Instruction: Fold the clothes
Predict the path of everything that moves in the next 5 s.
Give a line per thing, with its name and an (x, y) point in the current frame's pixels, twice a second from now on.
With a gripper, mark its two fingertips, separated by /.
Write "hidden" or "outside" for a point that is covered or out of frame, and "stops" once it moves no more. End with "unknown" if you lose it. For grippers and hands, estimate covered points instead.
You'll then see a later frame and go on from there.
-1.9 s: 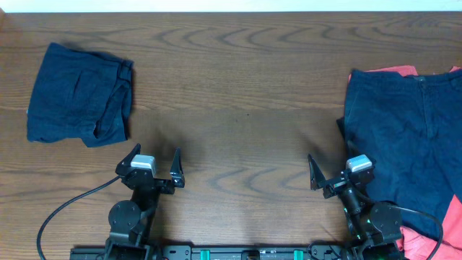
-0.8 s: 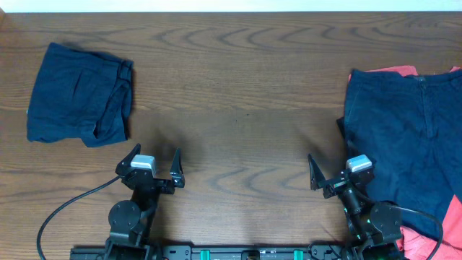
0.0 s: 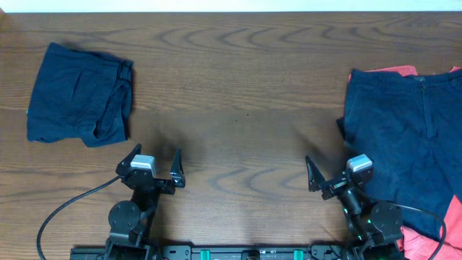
navy blue shorts: (410, 148) (410, 148) (410, 148) (410, 148) (410, 148) (407, 141) (403, 129) (374, 122) (365, 121) stops
robot's left gripper: (142, 143)/(179, 148) (132, 126)/(174, 131) (139, 95)/(179, 99) (146, 99)/(185, 103) (147, 99)/(186, 103) (147, 99)/(186, 103) (147, 98)/(186, 103) (119, 83)/(165, 86) (142, 68)/(184, 74) (245, 64)/(269, 78) (269, 71)/(289, 85)
robot's right gripper: (307, 157)/(342, 143) (311, 138)/(348, 128) (314, 77)/(349, 77) (343, 61)/(372, 71) (341, 72)/(364, 79) (364, 79)/(365, 79) (445, 25)/(448, 27) (243, 58)/(256, 50) (284, 56)/(319, 52) (375, 81)/(411, 98) (371, 94)/(407, 111)

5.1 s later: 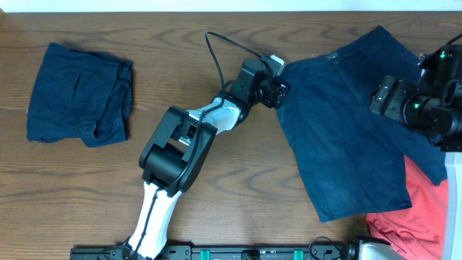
navy blue shorts: (365, 121) (363, 122) (350, 123) (288, 127) (285, 129) (284, 129) (250, 134) (275, 130) (285, 128) (294, 125) (304, 123)
red t-shirt: (422, 160) (422, 160) (417, 159) (392, 151) (390, 150) (390, 150) (390, 150) (412, 162) (418, 167) (423, 166) (428, 165)
robot's left gripper: (271, 73)/(290, 86) (275, 81)/(284, 85) (256, 90)/(257, 91) (179, 88)/(185, 87) (205, 91)/(210, 92) (198, 116)/(198, 116) (168, 123)/(168, 123) (155, 111)/(171, 108) (167, 110)/(183, 108) (197, 111)/(212, 114) (197, 111)/(212, 113)
robot's right gripper: (371, 95)/(407, 112) (372, 98)/(406, 114) (373, 99)/(406, 115) (376, 98)/(411, 114) (389, 96)/(395, 100) (395, 86)/(396, 86) (381, 97)/(381, 97) (455, 129)/(455, 129) outside (406, 118)/(406, 118) (433, 100)/(433, 100)

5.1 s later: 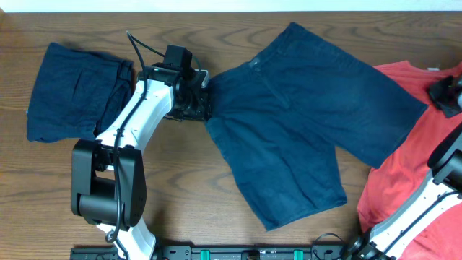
navy blue shorts: (306, 122) (307, 121) (308, 121) (289, 125) (254, 132) (243, 135) (243, 135) (216, 131) (212, 134) stops
robot's left gripper: (197, 111)/(212, 113) (195, 104)/(214, 108) (193, 94)/(217, 100) (196, 107)/(196, 107) (143, 118)/(157, 117) (165, 88)/(168, 88) (198, 87)/(198, 87) (153, 94)/(154, 94) (156, 100)/(158, 100) (141, 94)/(153, 92) (119, 122)/(143, 118)
robot's right gripper: (441, 100)/(441, 100) outside (446, 29)/(454, 40) (410, 36)/(421, 44) (378, 56)/(392, 63) (347, 98)/(357, 103) (345, 97)/(355, 102) (334, 91)/(345, 95) (316, 102)/(322, 104) (366, 105)/(366, 106) (372, 95)/(385, 103)

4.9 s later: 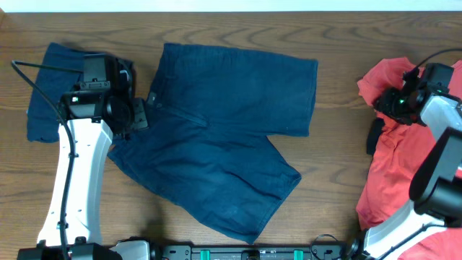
navy blue shorts: (212, 135) (212, 135) (212, 135) (251, 123) (260, 123) (260, 123) (260, 123) (257, 126) (256, 126) (256, 126) (247, 119)
robot's left gripper: (124, 120)/(144, 116) (105, 127)/(129, 120) (109, 126)/(133, 118) (115, 124)/(140, 116) (128, 142)/(151, 134) (159, 146)/(172, 143) (168, 146)/(169, 146) (168, 151)/(168, 151) (167, 152)/(167, 151) (163, 147)/(164, 146) (157, 154)/(158, 154)
robot's right gripper: (374, 100)/(386, 108) (334, 103)/(340, 105) (286, 105)/(286, 105) (326, 85)/(332, 87) (326, 72)/(338, 74) (316, 127)/(328, 131) (307, 195)/(320, 200) (299, 218)/(321, 226) (304, 227)/(324, 236) (316, 225)/(316, 225) (324, 174)/(324, 174)

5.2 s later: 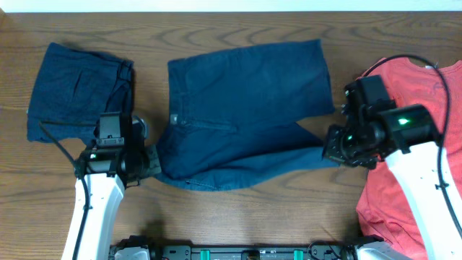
navy blue shorts: (243, 116) (242, 115) (248, 104) (243, 105) (242, 105) (239, 113) (235, 128) (234, 132) (234, 132) (234, 132) (242, 124)
robot's left gripper: (154, 161)/(155, 161) (143, 163)/(143, 163) (143, 126)/(144, 126) (139, 104)/(164, 98) (145, 133)/(172, 128) (168, 140)/(168, 139) (143, 153)/(154, 150) (132, 120)/(159, 115) (141, 112)/(156, 109) (147, 111)/(154, 110) (145, 113)/(161, 110)
robot's right gripper: (331, 154)/(331, 154) (341, 108)/(341, 108) (319, 38)/(319, 38) (290, 47)/(317, 55) (319, 92)/(346, 98) (315, 111)/(316, 111) (324, 123)/(343, 127) (300, 79)/(316, 79) (288, 84)/(300, 84) (292, 85)/(292, 85) (300, 64)/(300, 64)

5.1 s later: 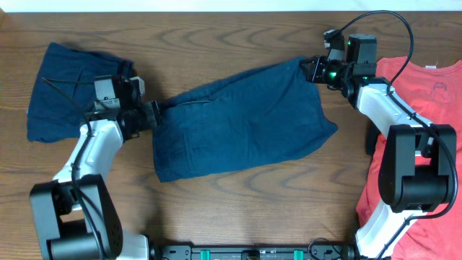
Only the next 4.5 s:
navy blue shorts: (244, 123) (239, 119) (235, 116) (235, 116) (237, 116) (238, 116) (238, 116) (238, 118) stops
robot's left gripper: (146, 115)/(163, 112) (155, 107)/(156, 107) (140, 102)/(155, 98) (162, 117)/(167, 116) (162, 141)/(166, 140) (170, 115)/(174, 114) (214, 137)/(216, 137) (211, 142)/(213, 142) (203, 143)/(211, 141) (146, 134)/(167, 126)
robot's right gripper: (301, 64)/(301, 64) (300, 59)/(300, 59) (297, 66)/(303, 68) (273, 109)/(281, 109) (297, 132)/(304, 133) (299, 126)/(303, 126) (244, 119)/(246, 118) (251, 99)/(254, 100) (302, 94)/(305, 96) (268, 133)/(274, 133)

